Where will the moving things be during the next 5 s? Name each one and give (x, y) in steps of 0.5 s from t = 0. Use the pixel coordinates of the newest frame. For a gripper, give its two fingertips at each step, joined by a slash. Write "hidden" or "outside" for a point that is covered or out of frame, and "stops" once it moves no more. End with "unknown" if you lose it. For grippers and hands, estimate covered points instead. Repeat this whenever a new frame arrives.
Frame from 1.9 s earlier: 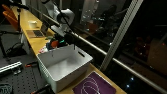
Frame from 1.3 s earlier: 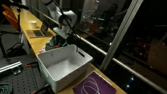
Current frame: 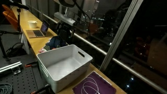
navy garment: (56, 43) (56, 43) (56, 43) (56, 43) (56, 44) (56, 44) (56, 43) (55, 42) (54, 42) (55, 39) (60, 33)
off-white towel: (46, 48) (46, 48) (46, 48) (46, 48) (46, 48) (47, 48) (48, 47) (48, 47) (47, 46) (48, 45) (52, 42)
lavender patterned garment: hidden hidden hidden hidden hidden hidden (56, 48) (55, 48) (55, 48) (55, 47) (59, 44)
gripper: (67, 40)/(59, 35) (67, 40)/(59, 35) (64, 41)/(55, 37) (61, 38)/(53, 37) (59, 42)/(52, 40) (58, 49)/(51, 47) (56, 48)/(52, 47) (53, 46)/(53, 46) (53, 43)/(53, 43) (55, 37)/(55, 37) (61, 30)/(61, 30)

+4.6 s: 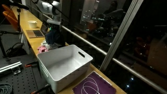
navy garment: (55, 38) (62, 31) (63, 25) (64, 19) (67, 15) (75, 13) (83, 11) (87, 11) (84, 15) (79, 23) (72, 34)
off-white towel: (48, 45) (53, 42) (52, 38) (50, 34) (51, 30) (55, 24) (60, 19) (63, 17) (63, 24) (62, 33) (58, 45)
lavender patterned garment: (55, 46) (60, 44) (60, 41) (59, 37) (61, 34) (66, 28) (72, 23) (76, 22) (74, 28) (72, 37) (67, 47)
pink garment: (44, 49) (45, 48) (45, 48) (46, 48) (46, 47) stops
gripper: (56, 36)/(56, 36) (63, 28)/(63, 28) (69, 23)/(69, 23) (68, 14)/(68, 14) (68, 5)/(68, 5) outside outside outside outside (83, 14)/(83, 14) (76, 28)/(76, 28)

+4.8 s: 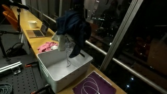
navy garment: (75, 30) (69, 40) (65, 47) (62, 54) (59, 61) (62, 67) stops
off-white towel: (60, 41) (56, 50) hidden hidden hidden (49, 62) stops
lavender patterned garment: (69, 44) (64, 51) hidden hidden hidden (60, 57) stops
gripper: (78, 23)/(78, 23) (73, 33)/(73, 33) (69, 42)/(69, 42) (65, 46)/(65, 46) (66, 49)/(62, 47) (68, 43)/(60, 41) (64, 36)/(56, 35) (60, 36)/(53, 35) (58, 40)/(50, 38) (56, 44)/(49, 43) (56, 50)/(49, 48)

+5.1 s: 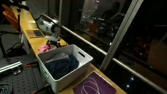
pink garment: (46, 48) (47, 48) (47, 48) (47, 48) (52, 43) (59, 34) (62, 26) (63, 33) (62, 48) (61, 61) (63, 61)
cream cloth: (54, 49) (54, 49) (54, 49) (54, 49) (58, 45) (64, 40) (69, 36) (70, 44) (71, 55) (71, 65) (71, 67)
gripper: (56, 50)/(50, 49) (56, 52)/(49, 51) (54, 52)/(51, 51) (53, 51)/(52, 51) (57, 44)/(56, 44) (63, 34)/(62, 34) (68, 24)/(66, 24) (70, 32)/(69, 32) (71, 43)/(69, 42) (71, 45)/(66, 44) (69, 41)/(61, 39)

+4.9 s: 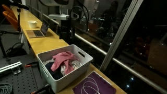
red plush radish with green leaves: hidden hidden hidden hidden hidden hidden hidden hidden (56, 48) (62, 39) (64, 43)
gripper: (70, 41)/(61, 40) (65, 39)/(57, 37) (62, 39)/(54, 38) (61, 42)/(53, 41) (61, 45)/(52, 46) (60, 52)/(52, 52) (59, 57)/(52, 57) (57, 57)/(53, 57) (58, 49)/(57, 49) (67, 35)/(66, 35) (76, 32)/(74, 32)

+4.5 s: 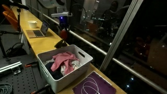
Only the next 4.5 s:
red plush radish with green leaves: (62, 39) (64, 42) (66, 46) (63, 52) stops
gripper: (66, 36)/(65, 36) (76, 31)/(74, 32) (73, 41)/(68, 41) (72, 36)/(63, 37) (69, 29)/(60, 30) (71, 31)/(63, 32) (75, 40)/(68, 40) (74, 47)/(68, 46) (71, 52)/(66, 51) (68, 51)/(66, 51)

